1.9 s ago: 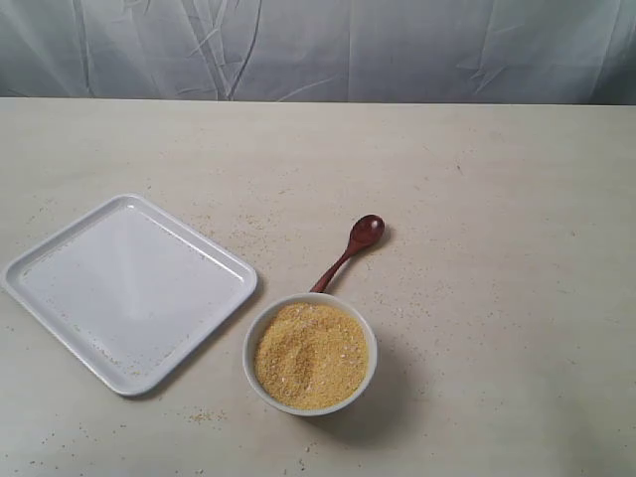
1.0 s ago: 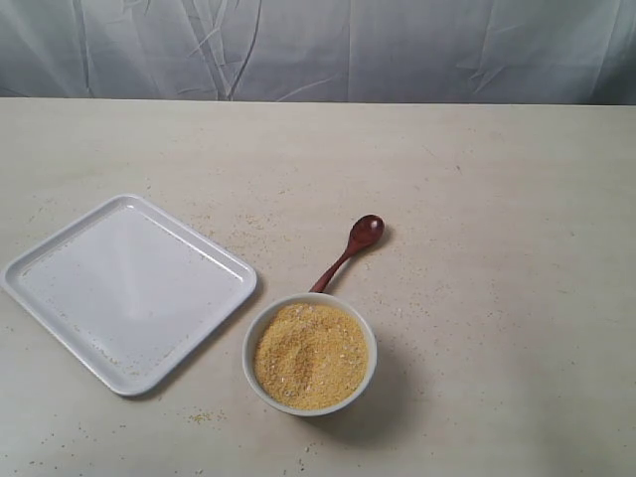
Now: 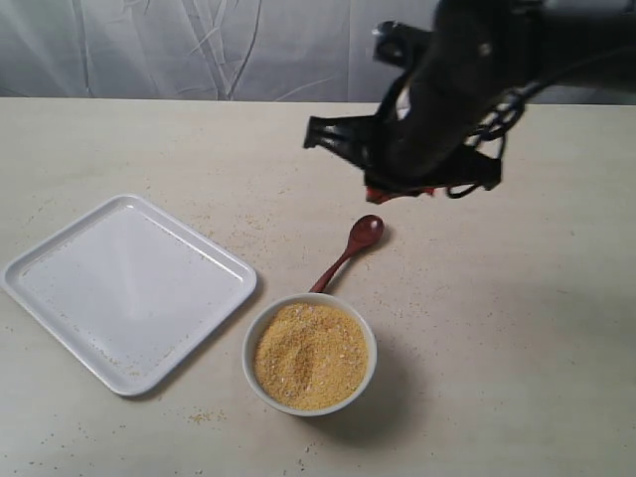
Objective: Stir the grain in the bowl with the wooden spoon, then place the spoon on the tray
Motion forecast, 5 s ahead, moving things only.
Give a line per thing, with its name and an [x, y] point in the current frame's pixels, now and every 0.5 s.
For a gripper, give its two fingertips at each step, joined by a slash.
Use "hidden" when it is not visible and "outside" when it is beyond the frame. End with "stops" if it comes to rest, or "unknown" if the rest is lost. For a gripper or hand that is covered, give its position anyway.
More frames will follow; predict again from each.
dark wooden spoon: [349, 253] [349, 253] [361, 217] [373, 181] [354, 197] [356, 318] [362, 321] [355, 329] [354, 331] stops
robot's right gripper: [372, 193]/[372, 193] [313, 241]/[352, 254] [319, 253]/[355, 267] [351, 212]/[360, 215] [362, 209]/[367, 199] [368, 323]/[368, 311] [374, 325]/[373, 313] [370, 335]/[369, 323] [375, 358]/[373, 302] [347, 290]/[383, 248] [377, 217]/[377, 217]

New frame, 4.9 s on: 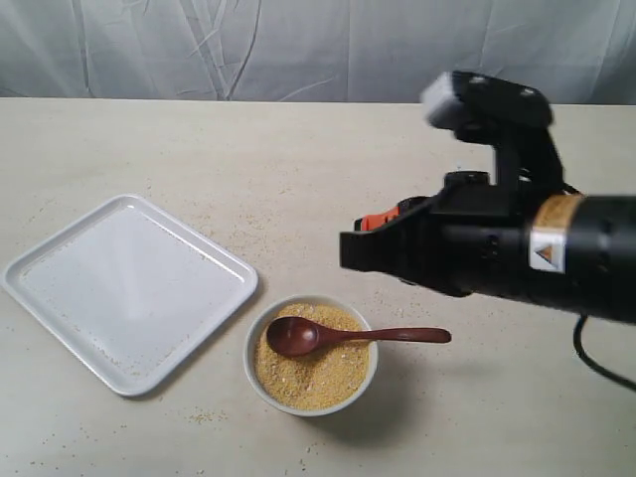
robot's right gripper: [360, 235]/[360, 234] [471, 289]/[472, 289] [466, 334]/[466, 334] [444, 329]/[444, 329] [415, 283]/[416, 284] [476, 237]/[476, 237] [471, 338]/[474, 346] [403, 334]/[425, 372] [388, 314]/[406, 352] [401, 314]/[406, 328] [405, 307]/[408, 315]

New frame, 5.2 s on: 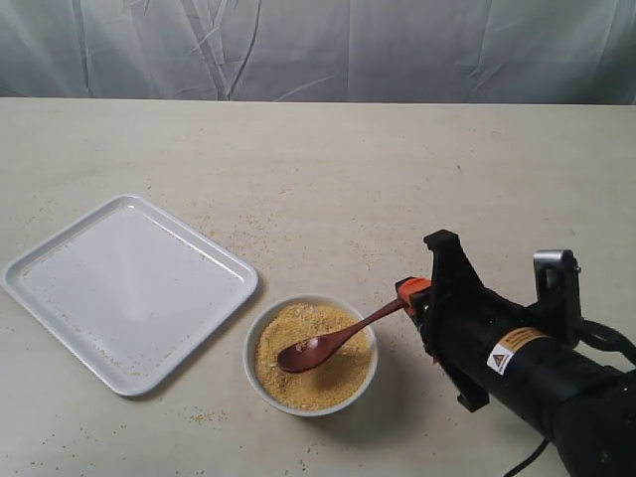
dark wooden spoon: [356, 327] [376, 241] [341, 287] [341, 266] [332, 271] [318, 287] [314, 292] [349, 257] [354, 291] [335, 279] [296, 276]
robot's right gripper: [404, 286]/[406, 294] [399, 177]/[405, 181] [347, 235]/[354, 233] [324, 207]/[332, 204] [333, 247]/[341, 244] [311, 228]/[318, 225] [308, 255]/[315, 253] [342, 193]/[350, 192] [340, 240]/[348, 238] [310, 224]/[318, 220] [321, 224]/[329, 220]

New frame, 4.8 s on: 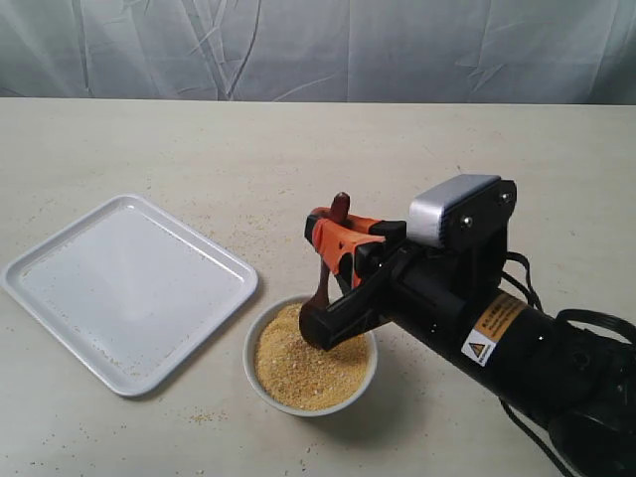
dark wooden spoon: [324, 271] [253, 284] [182, 297] [111, 310] [117, 313] [122, 316] stops
robot's right gripper: [310, 224]/[318, 220] [256, 188]/[265, 185] [92, 190]/[103, 188] [64, 265]/[80, 263] [110, 266]/[164, 247] [170, 191]/[171, 190] [392, 175]/[393, 175] outside outside outside outside

